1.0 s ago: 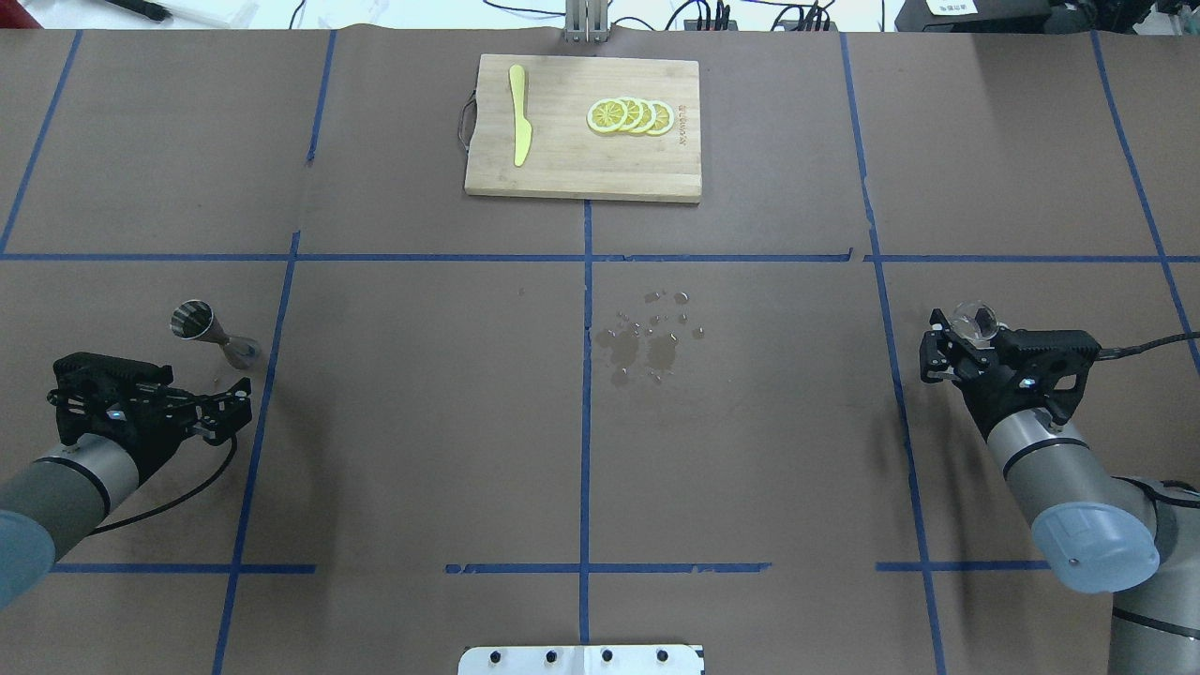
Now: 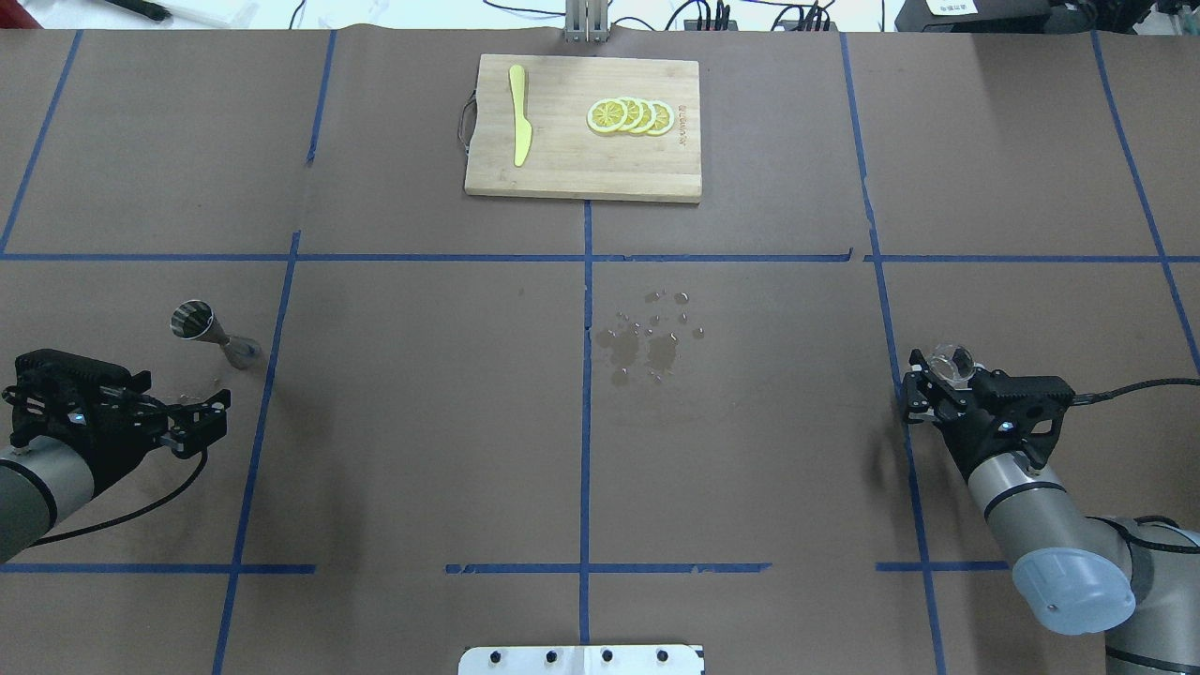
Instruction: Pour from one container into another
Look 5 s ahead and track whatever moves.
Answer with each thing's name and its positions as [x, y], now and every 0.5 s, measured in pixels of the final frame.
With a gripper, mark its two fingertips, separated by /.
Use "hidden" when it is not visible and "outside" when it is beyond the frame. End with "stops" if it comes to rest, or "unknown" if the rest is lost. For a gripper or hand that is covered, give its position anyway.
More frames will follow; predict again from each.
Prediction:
small clear glass cup: [949, 366] [947, 376] [947, 383] stops
robot's left gripper: [155, 376]/[228, 395] [153, 376]/[226, 395] [150, 374]/[224, 392] [151, 374]/[224, 392] [152, 373]/[226, 392] [155, 375]/[227, 395] [162, 379]/[232, 402] [157, 413]/[224, 439] [119, 452]/[190, 476] [95, 472]/[172, 500] [8, 327]/[90, 367]
robot's right gripper: [911, 351]/[949, 350] [910, 364]/[947, 362] [902, 367]/[953, 365] [893, 371]/[963, 368] [909, 373]/[979, 370] [913, 394]/[980, 389] [933, 427]/[1002, 419] [960, 485]/[1028, 473] [1013, 562]/[1082, 547] [1108, 555]/[1174, 547] [1173, 470]/outside

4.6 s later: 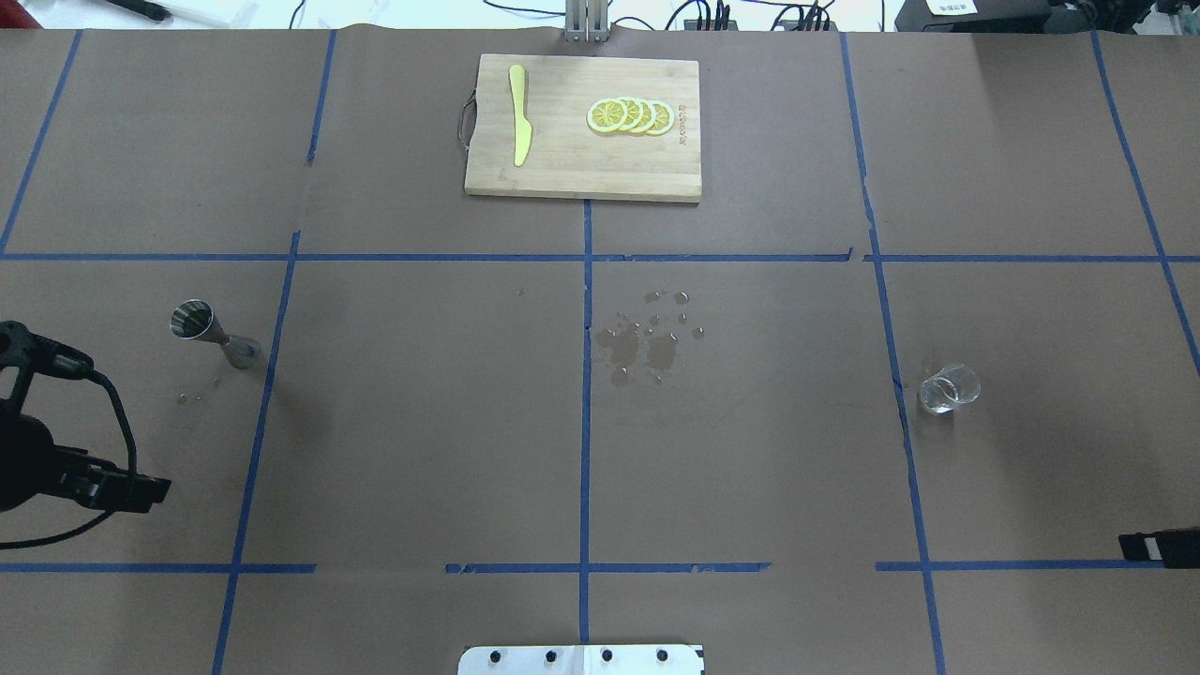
robot's left gripper: [86, 461]/[163, 490] outside/[79, 341] outside outside outside outside outside outside stops
robot's right gripper: [1120, 549]/[1186, 539] [1182, 454]/outside outside outside outside outside outside outside outside stops

